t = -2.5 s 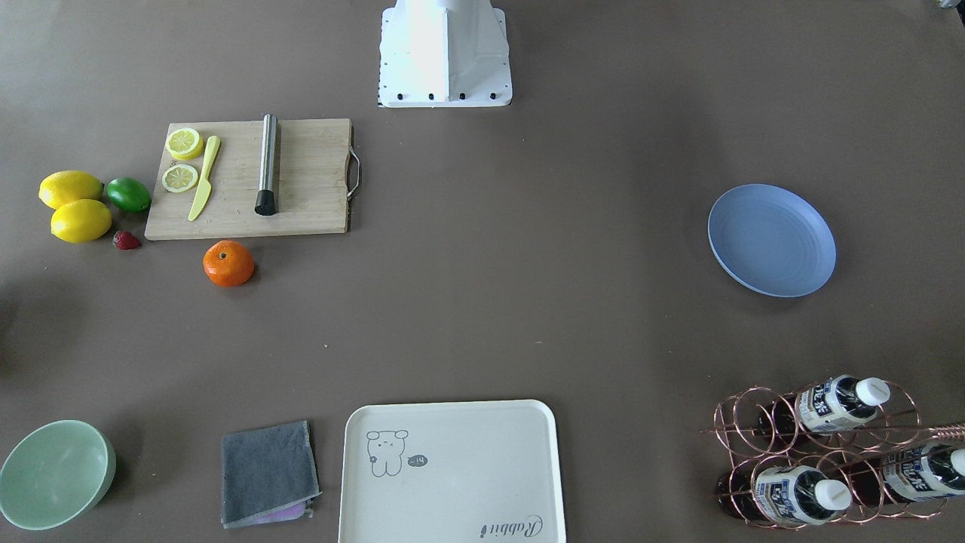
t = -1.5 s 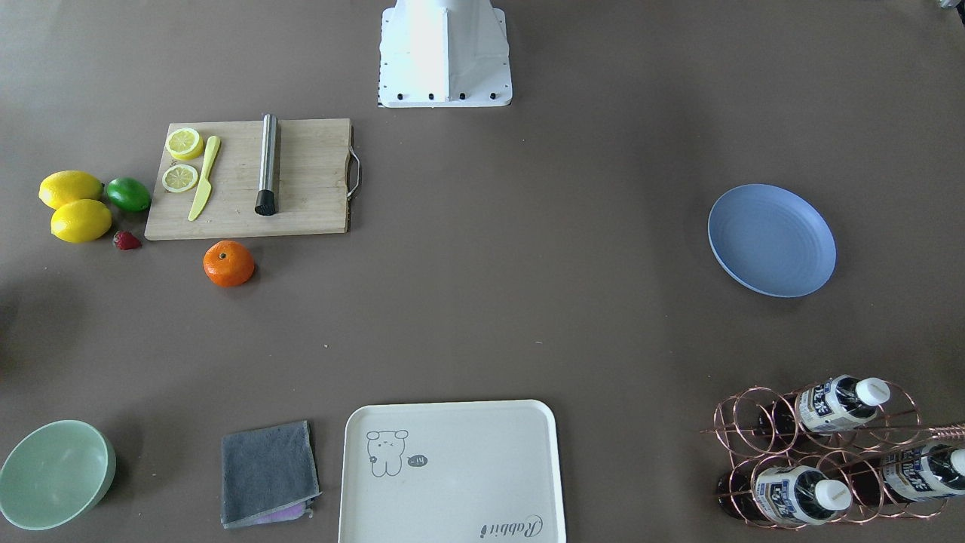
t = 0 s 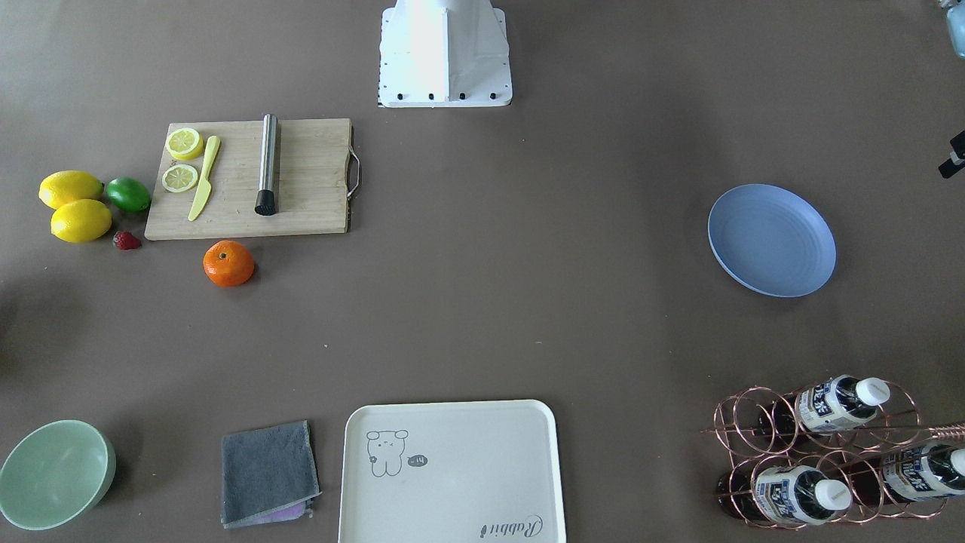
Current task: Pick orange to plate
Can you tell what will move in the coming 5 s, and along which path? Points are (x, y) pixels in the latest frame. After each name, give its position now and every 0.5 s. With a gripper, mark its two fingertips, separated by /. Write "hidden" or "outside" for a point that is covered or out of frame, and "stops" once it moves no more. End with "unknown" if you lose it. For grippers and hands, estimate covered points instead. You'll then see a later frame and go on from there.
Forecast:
blue plate: (772, 240) (772, 240) (772, 240) (772, 240) (772, 240) (772, 240) (772, 240) (735, 245) (647, 259) (575, 257) (520, 240)
robot's left gripper: outside/(945, 174) outside/(944, 176) outside/(935, 178) (952, 199)/(902, 193) (882, 234)/(837, 229) (853, 243)/(816, 240) (837, 243)/(807, 240) (814, 243)/(809, 243) (732, 255)/(729, 255) (591, 231)/(589, 231) (518, 202)/(516, 202)
robot's right gripper: outside outside outside outside outside outside outside outside outside (106, 233)/(51, 249) (183, 244)/(128, 257)

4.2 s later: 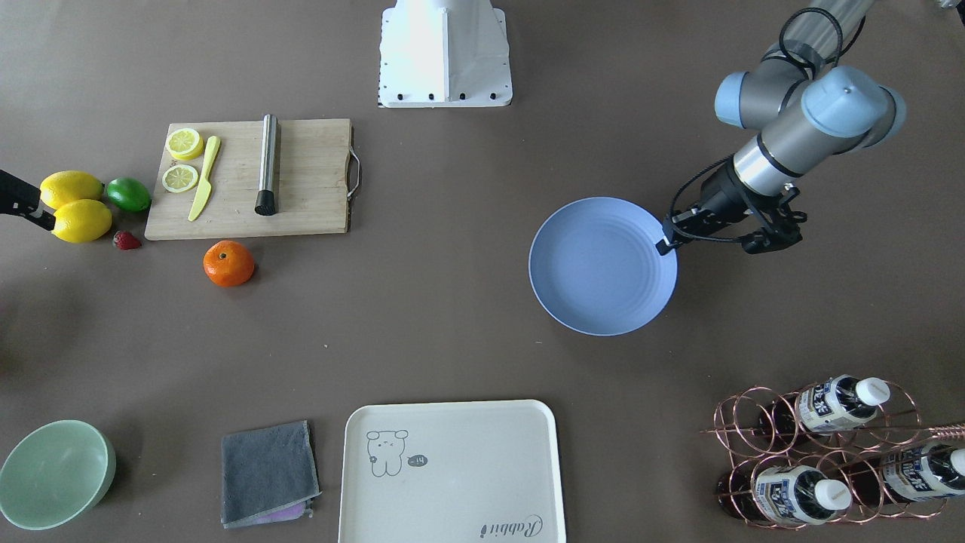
blue plate: (603, 265) (548, 248) (492, 231) (437, 214) stops
orange: (228, 264) (228, 264) (228, 264) (228, 264) (233, 263) (239, 263) (331, 235) (413, 216) (436, 219) stops
robot's left gripper: (658, 250)/(656, 251) (548, 215)/(546, 215) (503, 196)/(500, 196) (498, 195)/(484, 197) (512, 190)/(474, 193) (513, 191)/(475, 194) (559, 198)/(518, 205) (651, 211)/(607, 216) (668, 213)/(623, 218) (667, 215)/(623, 220) (689, 220)/(644, 224)
robot's right gripper: (52, 226)/outside (151, 239)/(96, 254) (211, 245)/(156, 259) (250, 248)/(196, 260) (248, 260)/(195, 272) (256, 266)/(213, 277) (342, 238)/(297, 247) (448, 221)/(406, 224) (459, 226)/(420, 230) (459, 219)/(410, 224) (416, 209)/(362, 217)

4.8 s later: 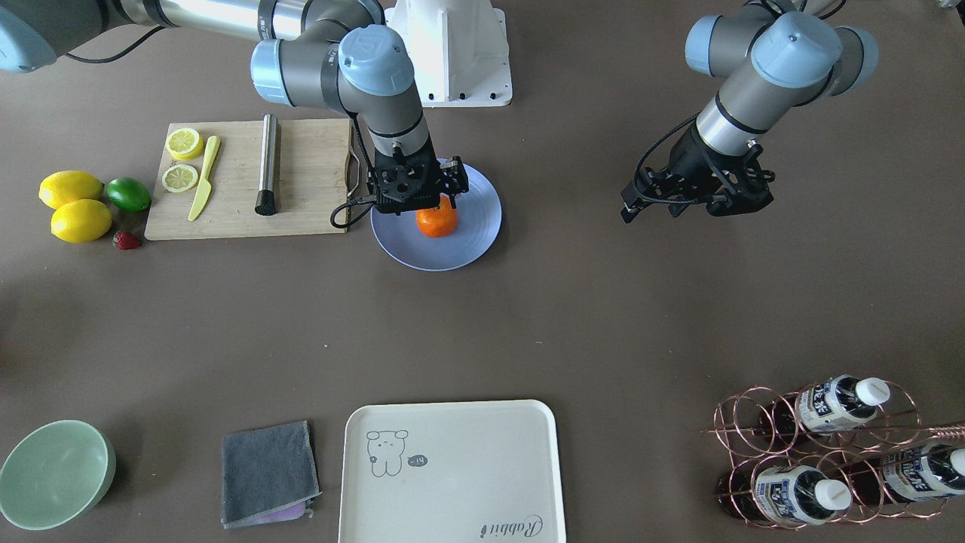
robot's left gripper: (670, 215)/(625, 220) (756, 227)/(707, 228) (931, 206)/(875, 202) outside/(962, 159) outside/(963, 150) stops
robot's right gripper: (452, 209)/(400, 215) (310, 223)/(251, 236) (87, 233)/(19, 254) outside outside outside outside outside outside outside outside

